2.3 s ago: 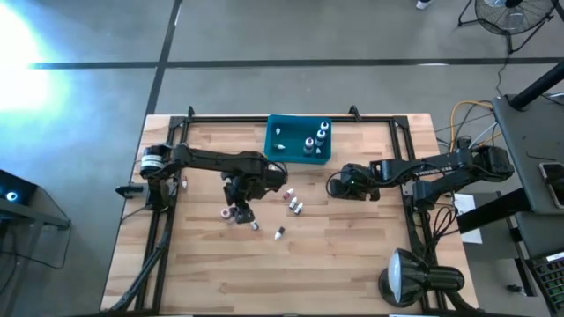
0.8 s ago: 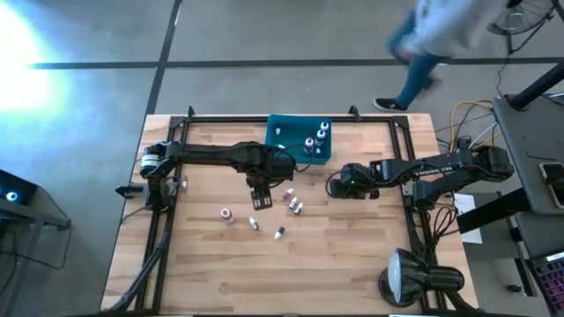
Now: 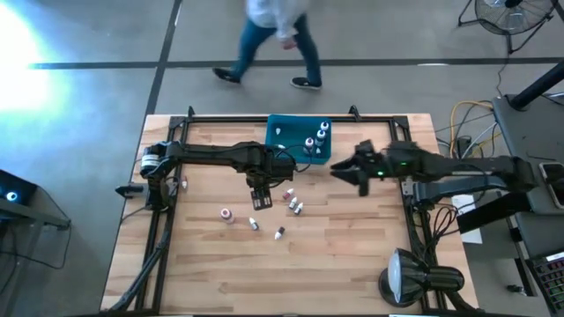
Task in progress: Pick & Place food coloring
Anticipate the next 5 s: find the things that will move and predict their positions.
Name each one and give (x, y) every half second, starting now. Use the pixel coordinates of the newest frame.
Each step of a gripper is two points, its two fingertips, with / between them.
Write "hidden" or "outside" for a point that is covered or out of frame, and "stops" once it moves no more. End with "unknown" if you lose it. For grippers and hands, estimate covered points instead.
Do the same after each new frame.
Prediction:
robot's left gripper: (259, 181)/(261, 191) (264, 181)/(266, 191) (273, 181)/(277, 190) (279, 180)/(283, 190) (268, 171)/(272, 180) (240, 178)/(246, 186) (232, 191)/(236, 198) (225, 196)/(229, 204) (226, 189)/(229, 198) stops
robot's right gripper: (330, 173)/(330, 168) (352, 168)/(350, 161) (358, 177)/(356, 170) (365, 175)/(363, 169) (361, 179)/(360, 173) (359, 181)/(358, 174) (355, 185)/(355, 178) stops

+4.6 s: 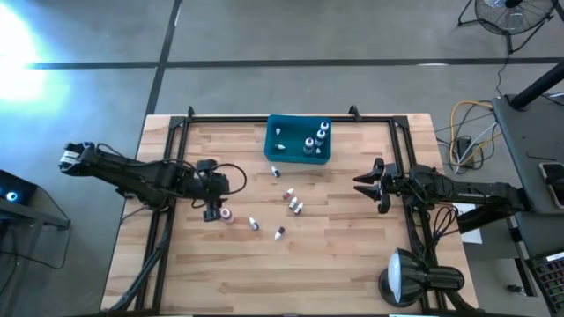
large pink food coloring bottle: (227, 216) (227, 216) (227, 216) (227, 216) (227, 216) (227, 216) hidden hidden hidden (249, 141) (294, 131)
robot's left gripper: (227, 187)/(228, 197) (227, 189)/(227, 200) (217, 210)/(215, 221) (221, 208)/(221, 219) (224, 209)/(224, 220) (229, 208)/(229, 219) (229, 210)/(229, 219) (228, 210)/(227, 216) (231, 192)/(231, 197) (254, 133)/(256, 138) (294, 122)/(295, 126)

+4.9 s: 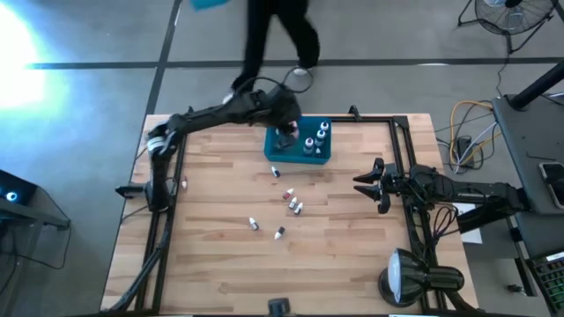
robot's left gripper: (291, 121)/(293, 126) (297, 122)/(298, 126) (296, 130)/(298, 134) (293, 132)/(295, 138) (289, 122)/(292, 129) (236, 133)/(241, 138) (195, 173)/(202, 176) (185, 182)/(192, 184) (187, 178)/(194, 179) (187, 177)/(194, 178) (193, 176)/(196, 177)

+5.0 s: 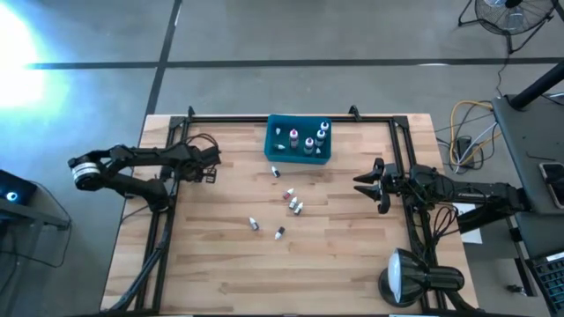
robot's left gripper: (193, 176)/(196, 177) (251, 129)/(253, 129) (280, 136)/(282, 138) (277, 134)/(282, 140) (266, 137)/(270, 146) (245, 154)/(250, 160) (234, 171)/(240, 175) (234, 170)/(240, 174) (233, 164)/(240, 167) (232, 166)/(240, 169) (228, 171)/(235, 175)
robot's right gripper: (354, 187)/(353, 180) (354, 187)/(353, 180) (354, 187)/(353, 180) (354, 187)/(353, 180) (354, 176)/(355, 169) (392, 134)/(388, 133) (358, 152)/(355, 153) (330, 177)/(330, 178) (326, 206)/(328, 200) (315, 209)/(310, 199) (305, 211)/(297, 201)

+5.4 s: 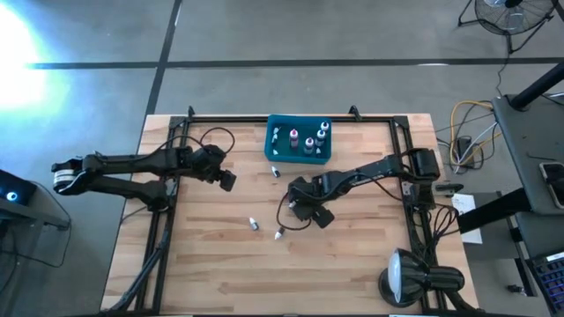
robot's right gripper: (307, 213)/(299, 204) (306, 212)/(301, 206) (302, 212)/(299, 205) (301, 212)/(299, 206) (302, 208)/(302, 206) (297, 148)/(298, 147) (299, 178)/(299, 176) (307, 213)/(306, 204) (305, 215)/(304, 205) (304, 214)/(304, 208) (304, 212)/(304, 210)

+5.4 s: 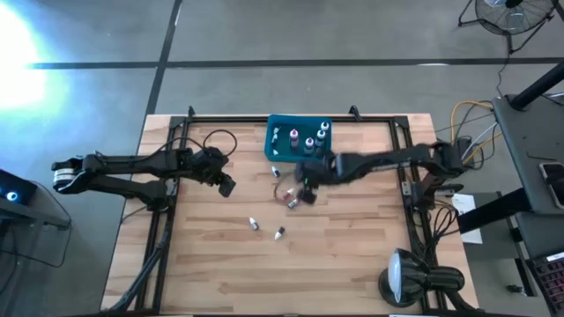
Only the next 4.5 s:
robot's left gripper: (230, 177)/(236, 183) (230, 178)/(236, 183) (230, 178)/(236, 183) (238, 192)/(235, 203) (251, 213)/(245, 223) (257, 216)/(252, 225) (257, 220)/(254, 225) (255, 215)/(254, 217) (272, 165)/(272, 167) (284, 130)/(285, 133)
robot's right gripper: (304, 178)/(305, 176) (301, 150)/(302, 149) (296, 147)/(303, 143) (299, 187)/(303, 178) (302, 206)/(308, 197) (305, 210)/(310, 200) (306, 208)/(311, 199) (307, 196)/(313, 187) (332, 162)/(338, 157) (341, 157)/(348, 152)

